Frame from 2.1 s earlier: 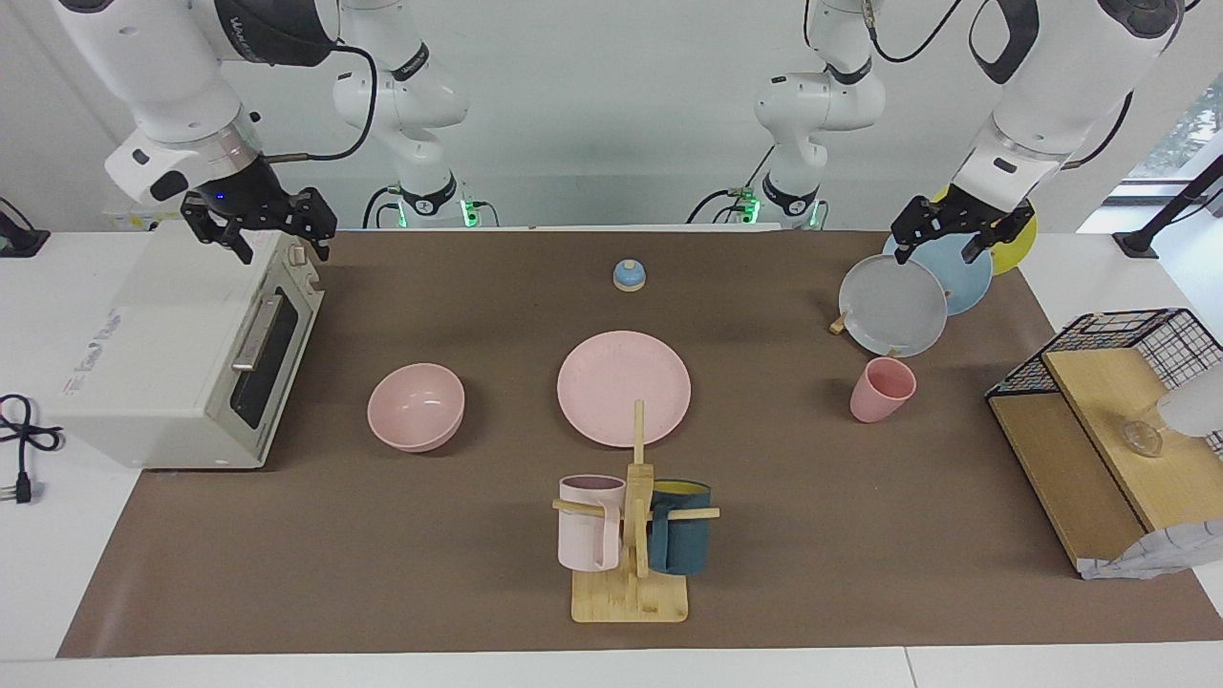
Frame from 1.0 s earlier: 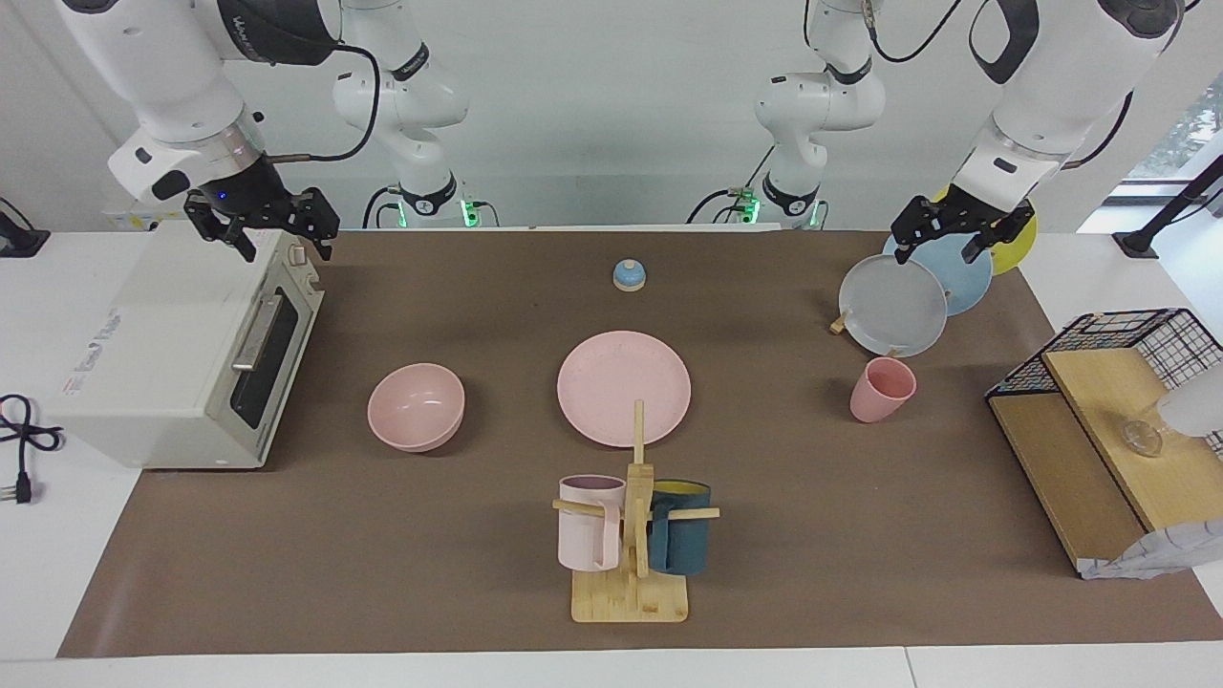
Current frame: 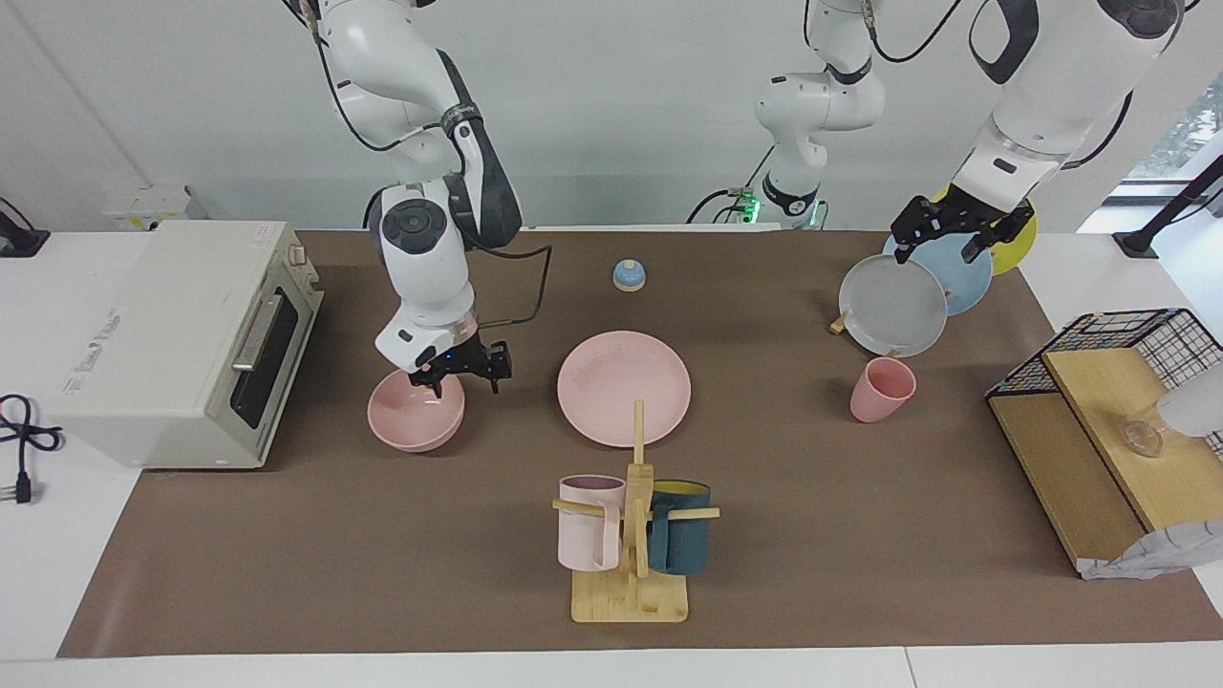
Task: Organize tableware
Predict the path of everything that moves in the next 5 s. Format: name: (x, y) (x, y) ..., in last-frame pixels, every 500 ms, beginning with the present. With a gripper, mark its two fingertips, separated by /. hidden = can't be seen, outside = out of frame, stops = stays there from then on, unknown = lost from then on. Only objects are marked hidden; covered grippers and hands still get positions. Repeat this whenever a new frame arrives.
pink bowl: (417, 407) (417, 407) (418, 404) (432, 395) (481, 375) (619, 362) (623, 373) stops
pink cup without handle: (883, 390) (883, 390) (883, 390) (883, 390) (883, 390) (883, 390) (883, 390) (883, 390) (883, 392) (891, 380) (827, 337)
robot's left gripper: (904, 259)/(966, 257) (904, 259)/(966, 257) (904, 259)/(966, 257) (904, 259)/(966, 257) (893, 299)/(953, 297) (853, 368)/(906, 366) (845, 379)/(897, 377) (844, 390)/(886, 388) (864, 391)/(867, 391) (873, 376)/(876, 376) (792, 328)/(795, 328)
robot's right gripper: (440, 394)/(493, 389) (448, 396)/(488, 392) (462, 396)/(477, 395) (470, 391)/(473, 391) (581, 353)/(584, 353) (664, 363)/(667, 363) (658, 375)/(660, 375) (658, 375)/(661, 374) (656, 374)/(666, 374) (602, 371)/(657, 372) (434, 339)/(500, 342)

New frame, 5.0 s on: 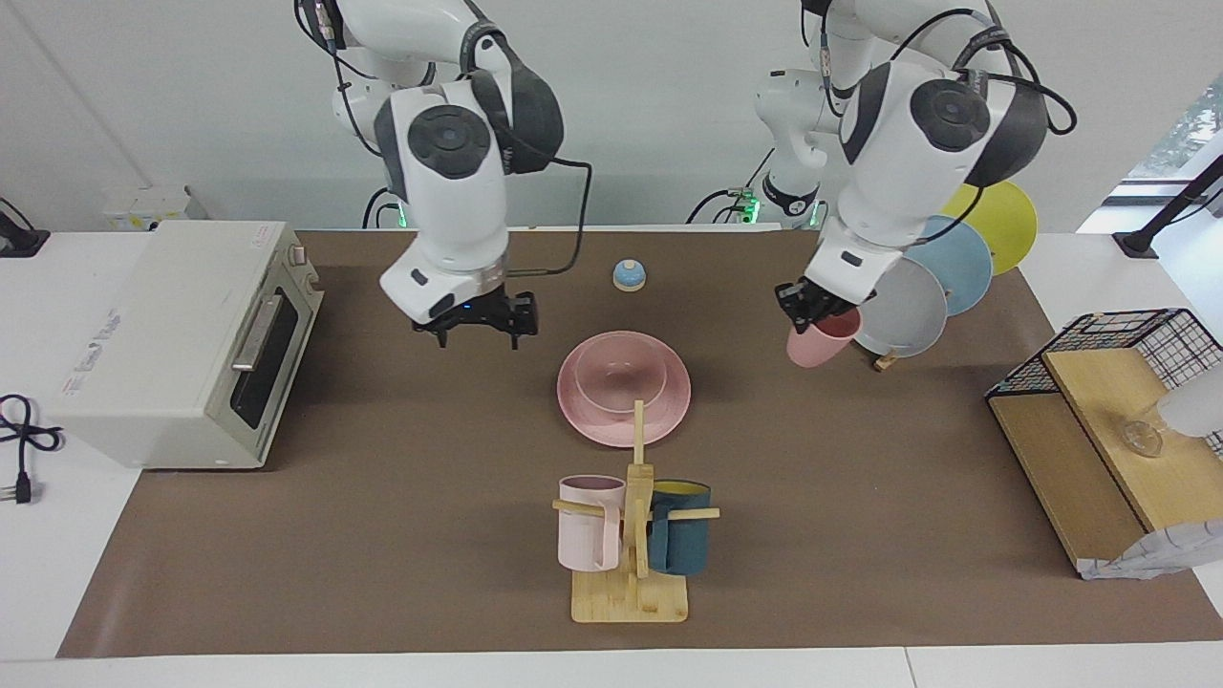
pink cup without handle: (824, 334) (708, 323) (633, 349) (627, 363) stops
robot's left gripper: (782, 327)/(785, 327) (641, 328)/(644, 327) (607, 351)/(610, 350) (604, 369)/(606, 368) (602, 377)/(605, 377) (586, 382)/(618, 374) (619, 352)/(674, 338) (841, 296)/(901, 286) (874, 286)/(932, 279) (893, 231)/(954, 223) (895, 243)/(954, 236)
robot's right gripper: (424, 337)/(490, 341) (287, 285)/(357, 289) (242, 266)/(310, 268) (230, 253)/(300, 255) (233, 255)/(303, 256) (228, 253)/(298, 256) (232, 254)/(302, 256) (236, 255)/(306, 256) (233, 253)/(303, 254) (229, 252)/(299, 254) (223, 251)/(293, 253)

